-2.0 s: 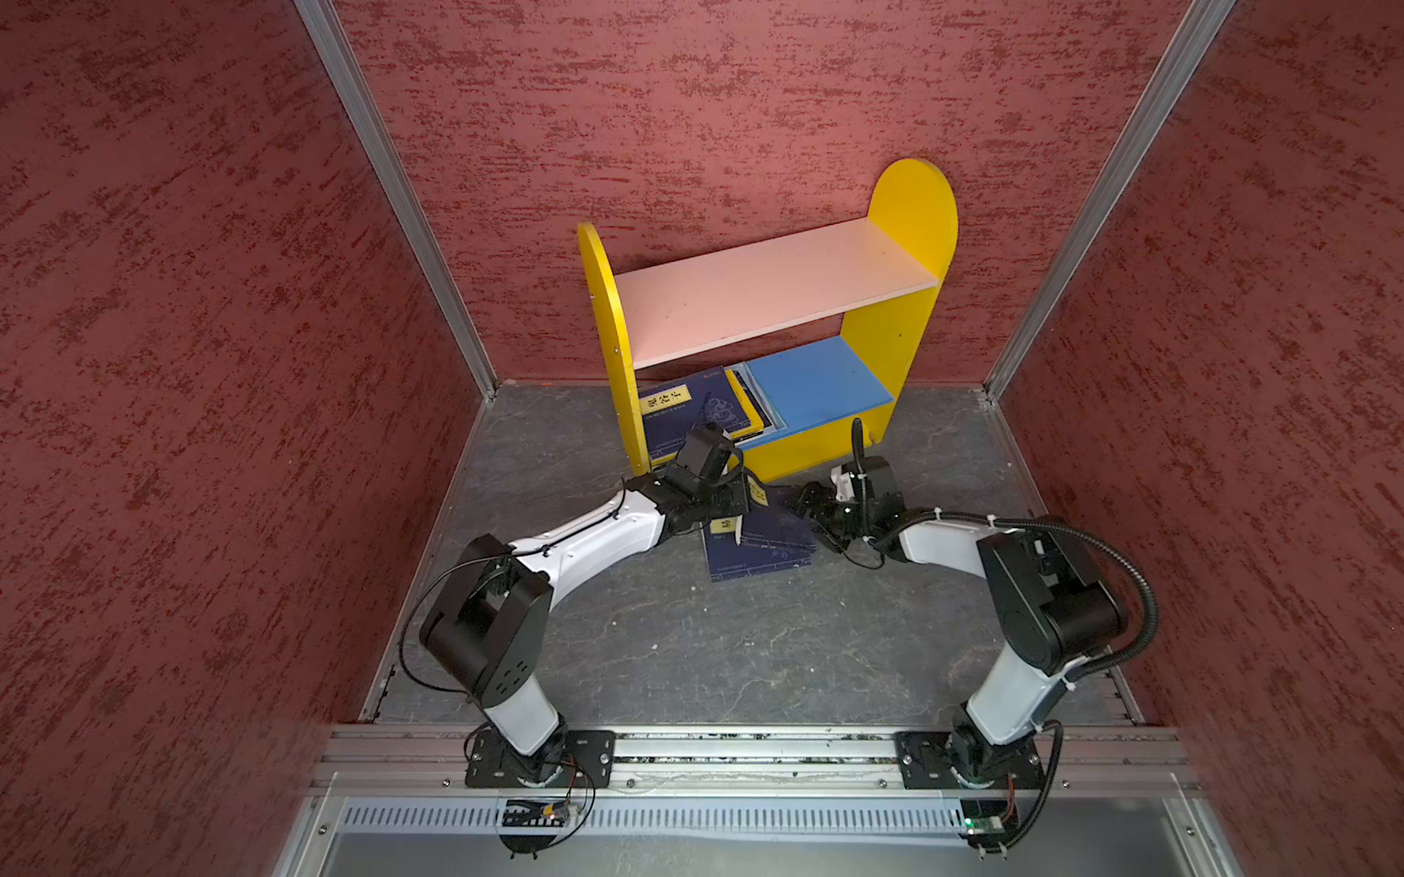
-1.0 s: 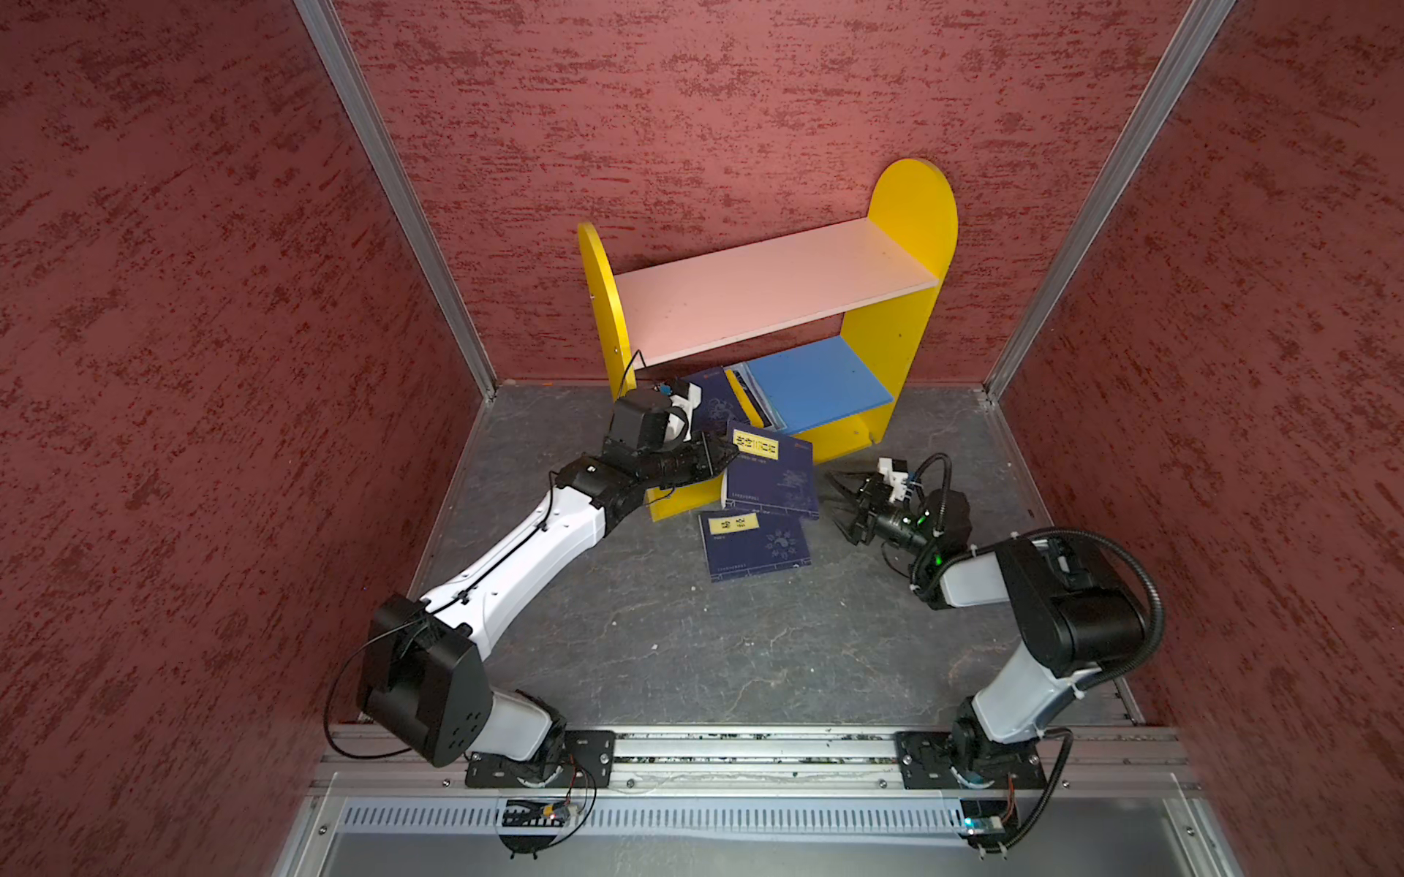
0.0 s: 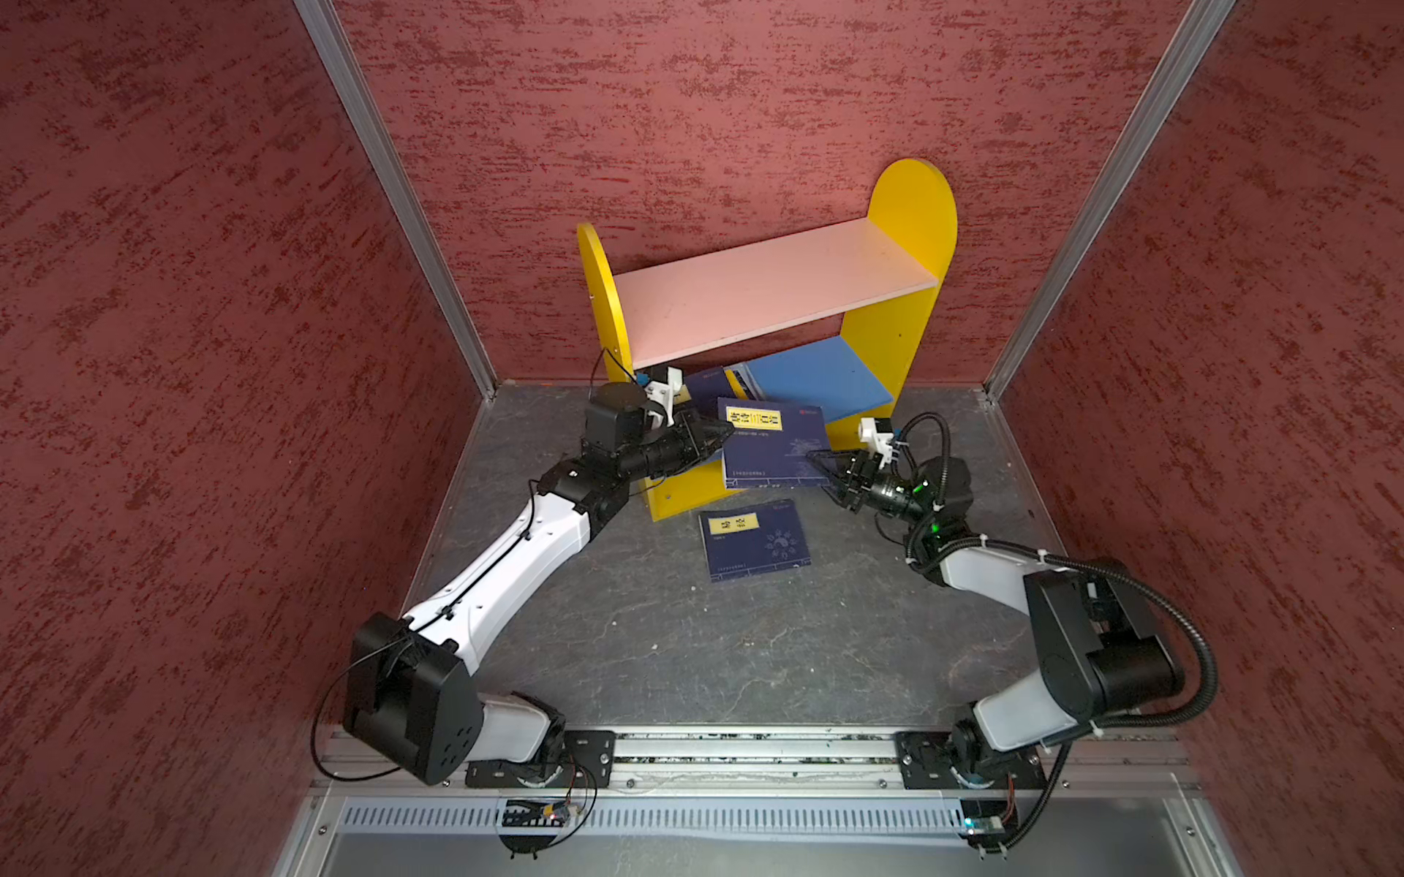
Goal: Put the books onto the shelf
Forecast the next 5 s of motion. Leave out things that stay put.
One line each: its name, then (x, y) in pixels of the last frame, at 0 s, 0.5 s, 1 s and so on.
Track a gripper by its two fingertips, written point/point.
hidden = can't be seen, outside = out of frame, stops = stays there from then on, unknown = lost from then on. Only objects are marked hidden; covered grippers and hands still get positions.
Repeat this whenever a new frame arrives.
dark blue book with yellow label: (772, 445) (768, 441) (762, 402) (730, 377) (696, 396) (693, 401) stops
robot's left gripper: (728, 428)/(731, 427) (721, 430)/(730, 425) (674, 402)/(716, 397) (587, 425)/(642, 413) (582, 465)/(634, 445) (594, 468)/(642, 446) (608, 467)/(654, 445) (620, 460)/(664, 435) stops
robot's right gripper: (808, 454)/(806, 464) (807, 447)/(807, 449) (801, 403)/(801, 405) (766, 373)/(767, 375) (729, 383)/(730, 385) (722, 391)/(723, 393) (723, 400)/(724, 402) (721, 402)/(722, 404) (721, 405)/(723, 407) (718, 393)/(728, 403) (737, 393)/(750, 400)

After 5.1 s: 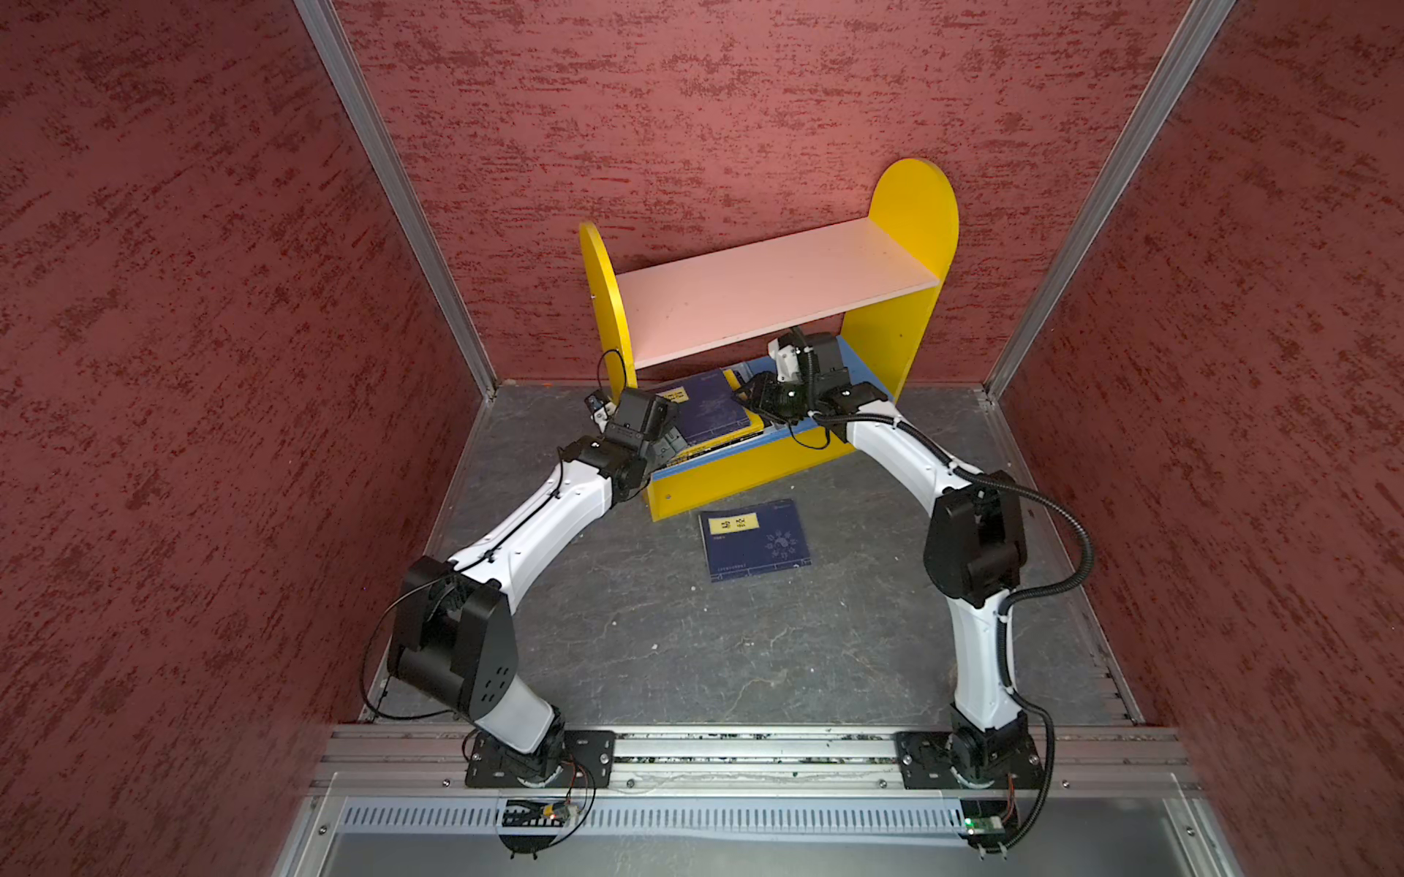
robot's left gripper: (625, 467)/(669, 435) (628, 467)/(672, 436) (629, 468)/(673, 437) (629, 469)/(673, 437) (630, 469)/(673, 437) (631, 470)/(673, 437) (632, 471)/(674, 438) (649, 475)/(694, 454) (652, 544)/(701, 536) (678, 561)/(726, 567) (699, 554)/(733, 558)
robot's right gripper: (734, 395)/(747, 401) (733, 413)/(754, 417) (735, 421)/(754, 419) (732, 426)/(749, 420) (731, 430)/(749, 421) (734, 427)/(747, 420) (731, 428)/(746, 421) (758, 423)/(791, 416) (819, 484)/(854, 497) (789, 509)/(822, 522) (779, 519)/(807, 529)

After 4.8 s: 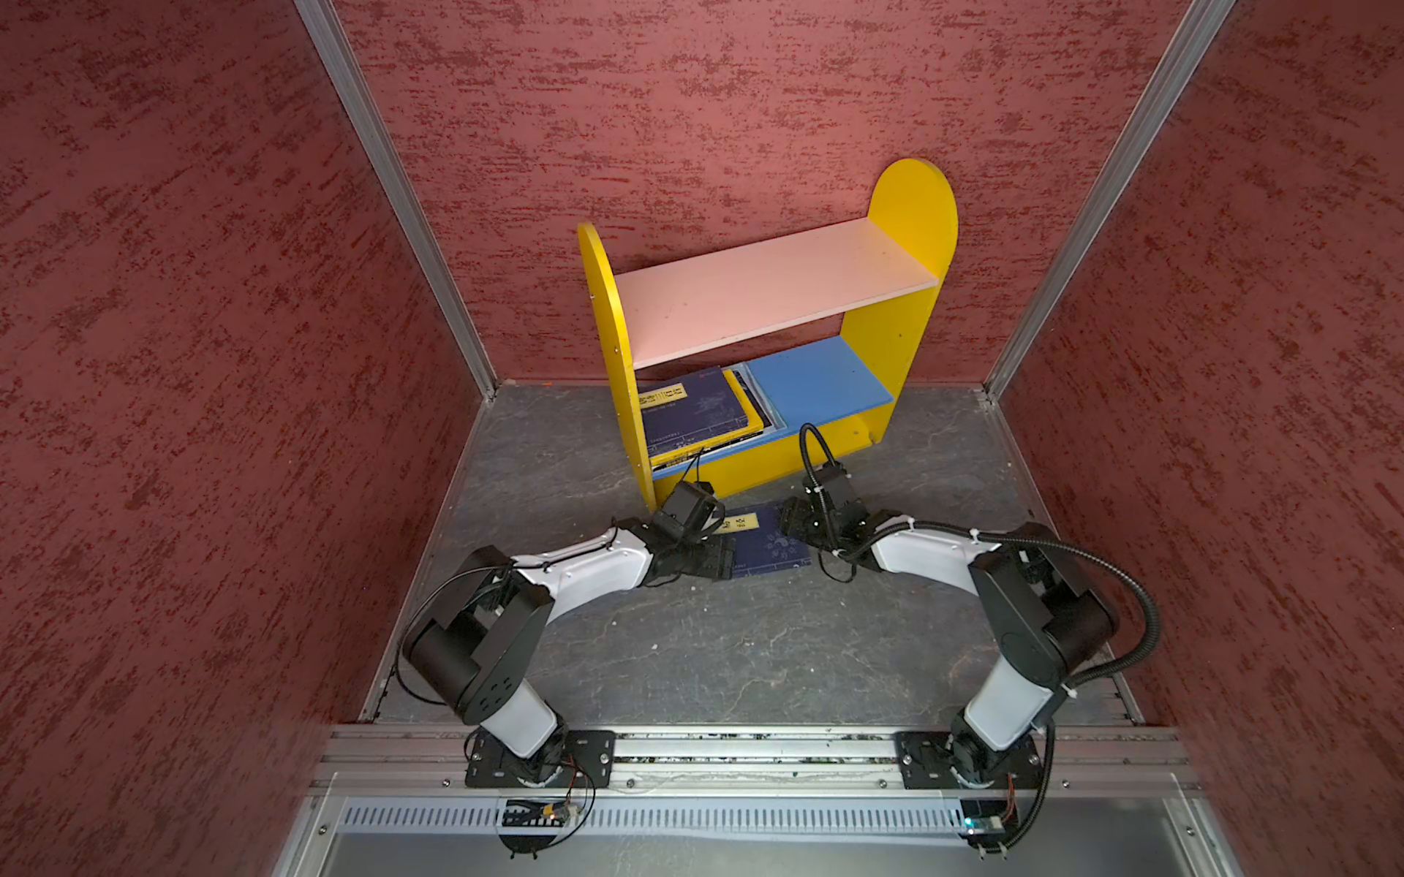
dark blue book with yellow label: (755, 539) (752, 539) (750, 533) (763, 524) (799, 490) (819, 476) (819, 472) (816, 471) (848, 442) (852, 427) (844, 416)
robot's left gripper: (695, 555)/(736, 561) (701, 543)/(732, 546) (707, 536)/(721, 536) (729, 523)/(732, 523) (771, 493)/(773, 493) (793, 470)/(795, 469) (794, 463)/(796, 462) (773, 461)/(793, 455) (765, 452)/(798, 443) (787, 454)/(810, 443) (800, 437)/(814, 429)
robot's right gripper: (781, 516)/(809, 527) (771, 514)/(796, 521) (767, 506)/(789, 512) (776, 498)/(802, 510) (855, 503)/(868, 537) (862, 492)/(857, 524) (853, 477)/(846, 494) (852, 477)/(851, 480) (903, 436)/(902, 439) (899, 429)/(898, 431) (893, 418)/(891, 420)

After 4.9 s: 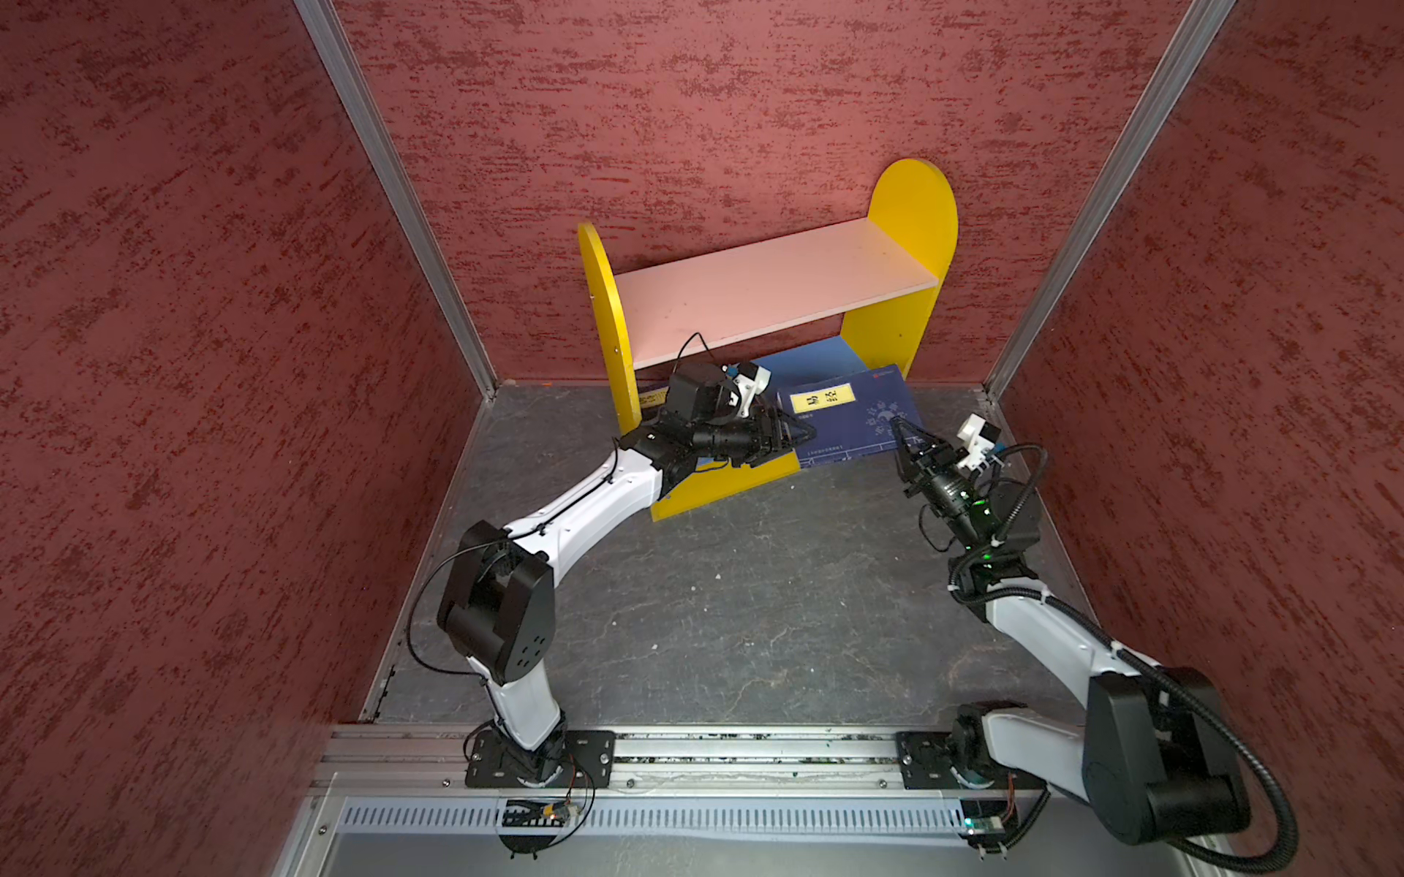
dark blue book with yellow label: (847, 417) (834, 412) (803, 417) (797, 403) (772, 386) (721, 379) (691, 391) (689, 395) stops
robot's left gripper: (798, 443)/(815, 434) (794, 416)/(796, 415) (760, 418)/(762, 417) (747, 426)/(760, 416) (644, 378)/(681, 375) (591, 447)/(639, 430) (597, 450)/(644, 431) (604, 451)/(649, 432) (609, 455)/(654, 435) (612, 456)/(656, 435) (623, 450)/(668, 428)
robot's right gripper: (894, 418)/(893, 421) (885, 406)/(879, 419) (854, 415)/(852, 423) (852, 420)/(852, 422) (832, 373)/(832, 375) (765, 370)/(765, 373) (736, 374)/(736, 376) (726, 381)/(726, 383) (726, 388)/(727, 389) (727, 397)/(728, 399) (728, 399)/(729, 401)

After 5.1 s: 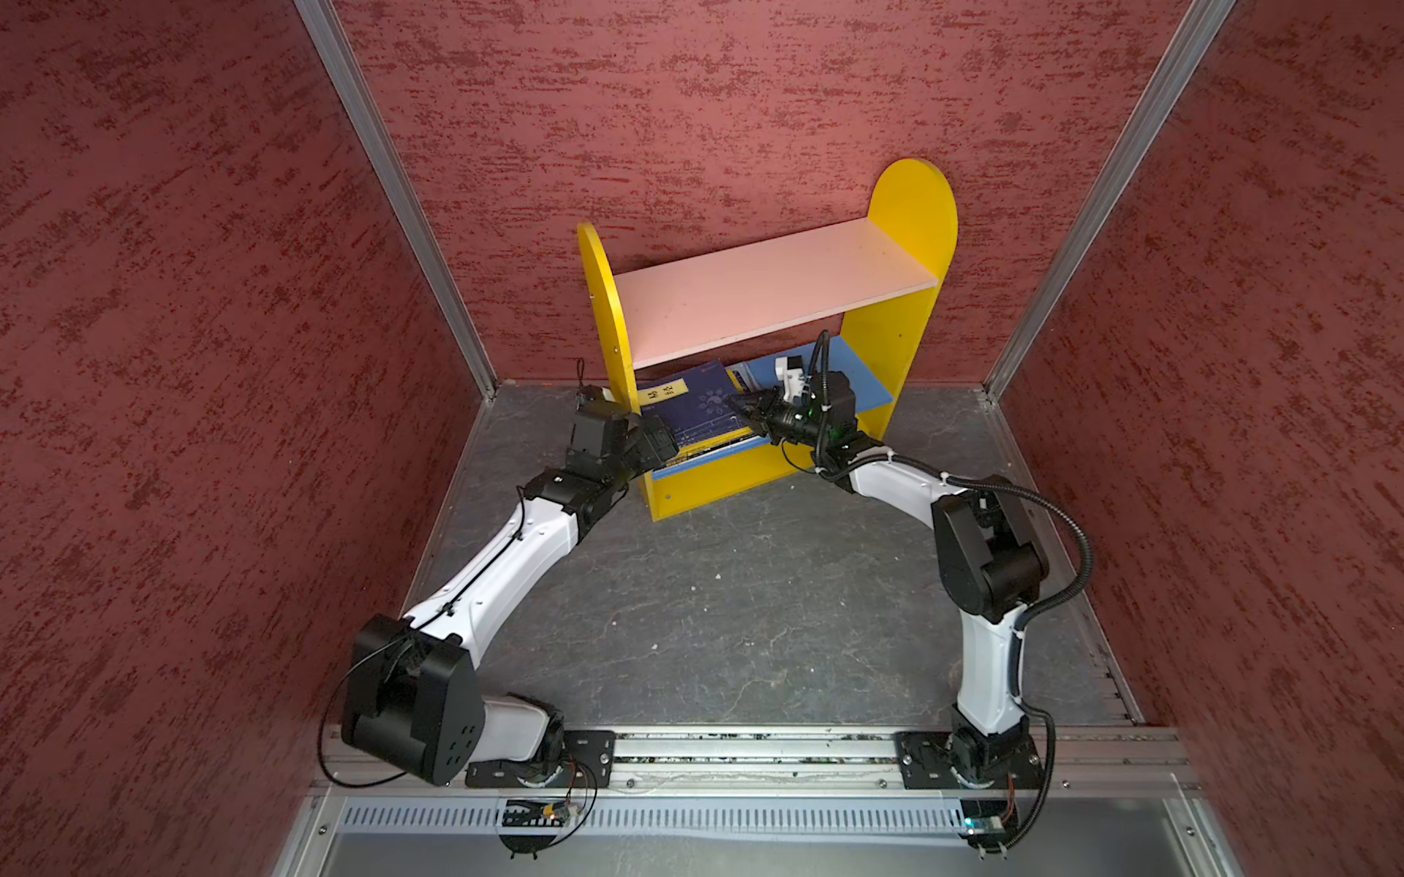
robot's left gripper: (624, 452)/(670, 428) (623, 463)/(667, 433) (624, 464)/(666, 433) (638, 444)/(682, 420) (645, 449)/(692, 435) (534, 478)/(589, 457) (518, 517)/(573, 502) (521, 496)/(575, 483) (536, 487)/(588, 478) stops
robot's right gripper: (728, 400)/(729, 402) (727, 400)/(730, 404) (760, 382)/(772, 391) (785, 388)/(802, 398) (823, 405)/(855, 426) (938, 448)/(981, 487) (954, 480)/(998, 524) (948, 481)/(994, 523) (957, 490)/(1002, 534) (953, 484)/(1006, 517) (942, 489)/(996, 510)

